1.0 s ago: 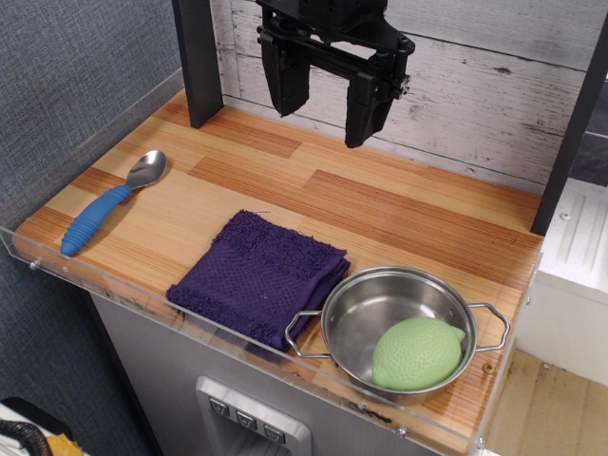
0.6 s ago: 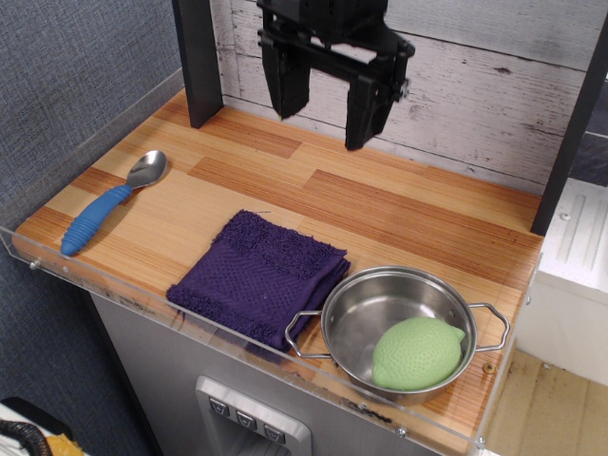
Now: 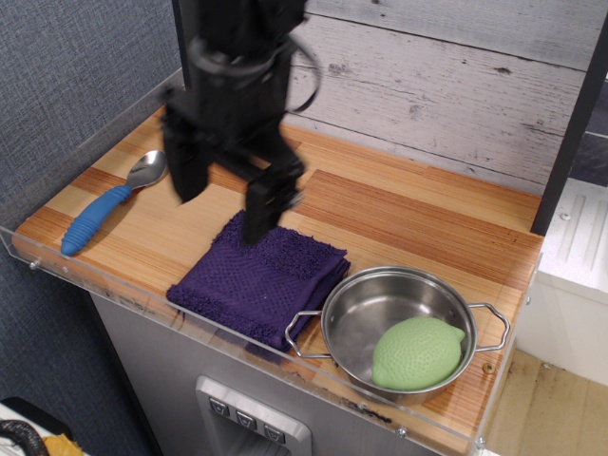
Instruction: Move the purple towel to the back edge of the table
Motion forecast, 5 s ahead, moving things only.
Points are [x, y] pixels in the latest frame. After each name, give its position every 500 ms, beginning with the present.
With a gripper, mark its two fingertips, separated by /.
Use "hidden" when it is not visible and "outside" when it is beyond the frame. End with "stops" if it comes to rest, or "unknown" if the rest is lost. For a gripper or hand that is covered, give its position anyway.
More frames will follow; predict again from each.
purple towel: [259, 278] [259, 278] [259, 278] [271, 274] [282, 266] [292, 233] [303, 195] [317, 182] [328, 177] stops
black robot gripper: [186, 199]/[252, 242] [173, 253]/[234, 287] [186, 286]/[244, 314] [205, 281]/[265, 310] [219, 275]/[277, 304] [233, 242]/[290, 267] [248, 203]/[304, 224] [263, 188]/[317, 209] [275, 181]/[328, 202] [285, 117]/[341, 136] [217, 88]/[290, 112]

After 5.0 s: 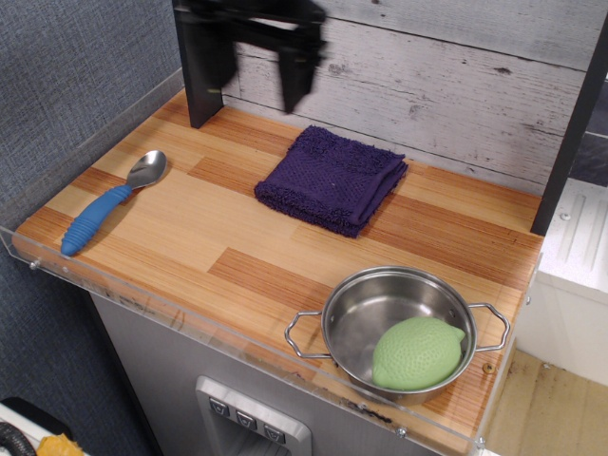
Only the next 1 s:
black robot gripper: [217, 88]/[290, 112] [190, 135]/[259, 164] [181, 170]/[246, 201]

